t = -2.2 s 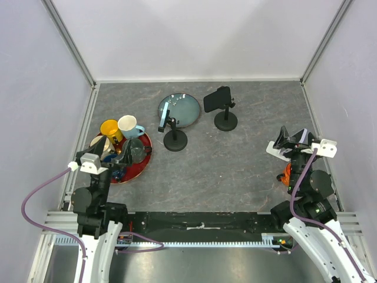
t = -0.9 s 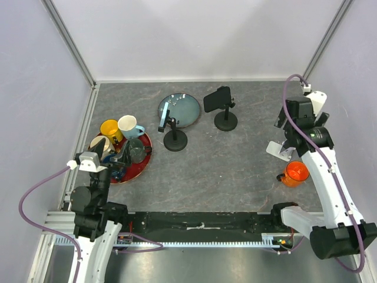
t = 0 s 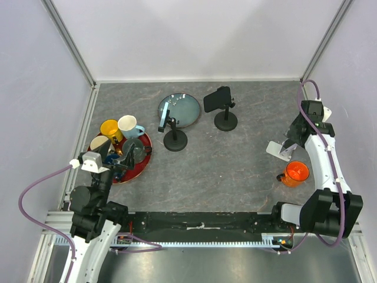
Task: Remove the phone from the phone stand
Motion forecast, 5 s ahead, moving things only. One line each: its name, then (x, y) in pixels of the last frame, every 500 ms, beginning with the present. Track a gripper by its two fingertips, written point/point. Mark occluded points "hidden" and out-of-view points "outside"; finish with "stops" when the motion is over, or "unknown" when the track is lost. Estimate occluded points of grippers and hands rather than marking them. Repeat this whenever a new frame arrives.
phone in lavender case: (298, 138) hidden hidden (236, 133) (185, 164) (172, 177) (173, 180) stops
robot's left gripper: (111, 138)/(132, 142) (111, 138)/(132, 142) (111, 138)/(132, 142) (111, 139)/(132, 142) (111, 139)/(132, 143) (113, 139)/(134, 143) (116, 139)/(137, 143) (117, 139)/(138, 143) (118, 139)/(139, 143) (124, 138)/(143, 143) (133, 137)/(151, 144)
robot's right gripper: (290, 137)/(301, 144) (303, 139)/(303, 139) (303, 132)/(303, 132) (237, 132)/(237, 132) (194, 158)/(194, 158) (182, 170)/(182, 170) (180, 173)/(187, 169) (191, 158)/(204, 149) (180, 138)/(193, 127) (169, 129)/(178, 119) (168, 128)/(170, 125)

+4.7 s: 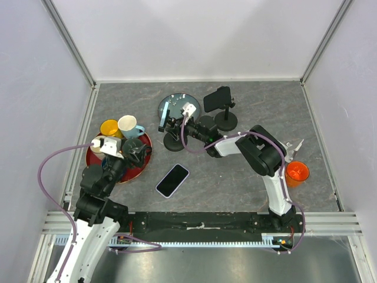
phone in light blue case: (164, 115) (171, 116) (196, 125) (207, 133) hidden hidden hidden hidden (202, 136) (195, 137) (189, 139)
black round-base phone stand: (173, 133) (180, 135) (203, 145) (209, 152) (209, 152) (209, 152) (209, 152) (209, 152) (208, 153) (205, 155) (202, 156)
robot's left gripper: (126, 138)/(146, 144) (140, 135)/(158, 144) (165, 126)/(180, 139) (192, 122)/(209, 137) (197, 120)/(214, 133) (196, 125)/(208, 135) (200, 128)/(211, 137) (203, 133)/(207, 136) (202, 133)/(204, 134) (194, 134)/(196, 134) (188, 133)/(190, 134)
robot's right gripper: (167, 129)/(174, 121) (174, 130)/(176, 127) (197, 140)/(201, 137) (204, 148)/(208, 145) (204, 147)/(207, 144) (203, 147)/(207, 144) (203, 147)/(207, 144) (203, 147)/(207, 144) (203, 148)/(207, 145) (200, 150)/(203, 146) (196, 150)/(200, 147)

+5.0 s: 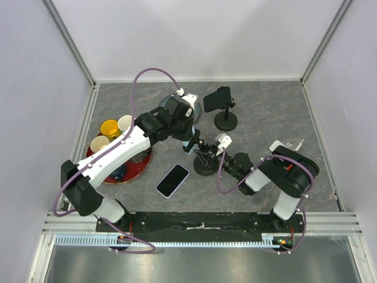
phone in light blue case: (190, 139) (185, 139) (183, 137) (183, 135) (181, 131) hidden hidden hidden hidden hidden hidden
robot's left gripper: (188, 133)/(190, 134) (185, 133)/(187, 134) (178, 135)/(180, 135) (179, 131)/(181, 131) (179, 130)/(181, 131) (178, 130)/(180, 130) (194, 136)/(195, 136) (194, 137)/(195, 138) (193, 137)/(195, 138) (193, 135)/(195, 136) (191, 133)/(193, 133)
robot's right gripper: (197, 150)/(200, 147) (193, 151)/(196, 148) (190, 152)/(193, 149) (195, 151)/(198, 148) (196, 152)/(199, 149) (197, 152)/(200, 150) (204, 160)/(212, 156) (202, 153)/(215, 144) (194, 148)/(205, 138) (195, 146)/(199, 142) (195, 149)/(200, 145)

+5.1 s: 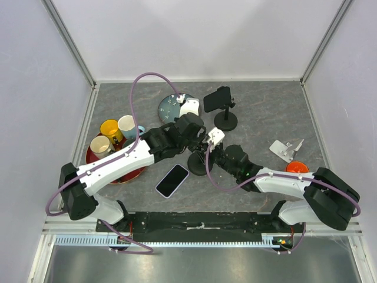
phone in light blue case: hidden hidden hidden (176, 143) (176, 147) (179, 150) stops
black round-base phone stand: (200, 154) (202, 155) (215, 157) (223, 159) (226, 159) (230, 159) (232, 160) (235, 158) (254, 132) (268, 117) (274, 114)
robot's left gripper: (191, 132)/(193, 132) (177, 122)/(179, 122) (171, 128)/(173, 128) (173, 140)/(174, 141) (172, 140)/(173, 140) (173, 144)/(184, 149) (181, 147)/(198, 154) (176, 131)/(197, 135) (143, 121)/(166, 125) (130, 129)/(152, 131) (127, 126)/(150, 128)
robot's right gripper: (196, 149)/(201, 144) (198, 147)/(203, 143) (213, 147)/(219, 143) (224, 149)/(230, 146) (226, 149)/(232, 147) (231, 150)/(237, 148) (233, 152)/(239, 149) (234, 148)/(240, 146) (258, 121)/(264, 121) (275, 103)/(281, 105) (277, 101)/(287, 104)

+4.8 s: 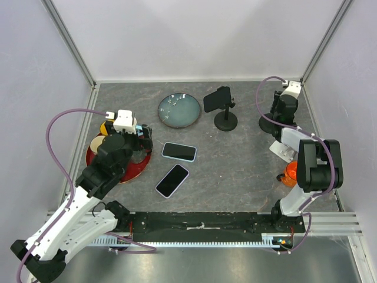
black phone: (217, 100) (217, 100) (217, 100) (217, 100) (218, 99) (218, 98) (218, 100) (215, 121) (217, 140) (219, 146) (220, 146)
black round-base phone stand: (226, 111) (226, 111) (226, 111) (226, 111) (226, 110) (226, 110) (226, 113) (226, 134) (226, 153) (227, 158) (227, 158)
robot's left gripper: (127, 126)/(150, 128) (127, 126)/(150, 128) (127, 126)/(150, 128) (127, 126)/(150, 128) (128, 127)/(150, 128) (129, 127)/(151, 129) (129, 127)/(151, 129) (132, 127)/(153, 130) (143, 129)/(164, 134) (174, 132)/(193, 142) (188, 134)/(208, 145)
robot's right gripper: (279, 102)/(286, 103) (275, 96)/(294, 100) (265, 86)/(286, 85) (236, 102)/(249, 94) (223, 108)/(232, 101) (219, 108)/(225, 102) (219, 108)/(223, 105) (217, 129)/(222, 126) (218, 148)/(223, 144) (219, 153)/(226, 148) (218, 155)/(227, 149)

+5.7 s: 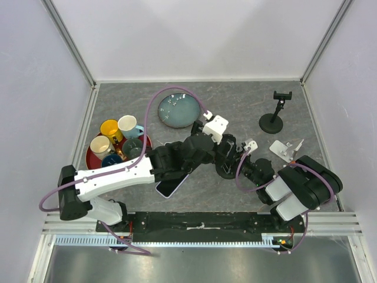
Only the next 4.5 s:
black phone: (221, 146) (221, 142) (218, 136) (219, 138) (223, 140) (223, 147) (223, 148) (223, 148) (223, 145) (224, 143)
robot's left gripper: (208, 136)/(227, 149) (214, 136)/(234, 148) (213, 138)/(233, 149) (212, 141)/(231, 150) (206, 151)/(224, 159) (185, 159)/(203, 165) (189, 146)/(205, 147) (200, 163)/(213, 163) (207, 165)/(220, 164) (210, 151)/(222, 146)
robot's right gripper: (218, 159)/(225, 155) (218, 159)/(223, 156) (218, 160)/(221, 157) (220, 159)/(224, 156) (222, 158)/(226, 156) (226, 155)/(230, 153) stops

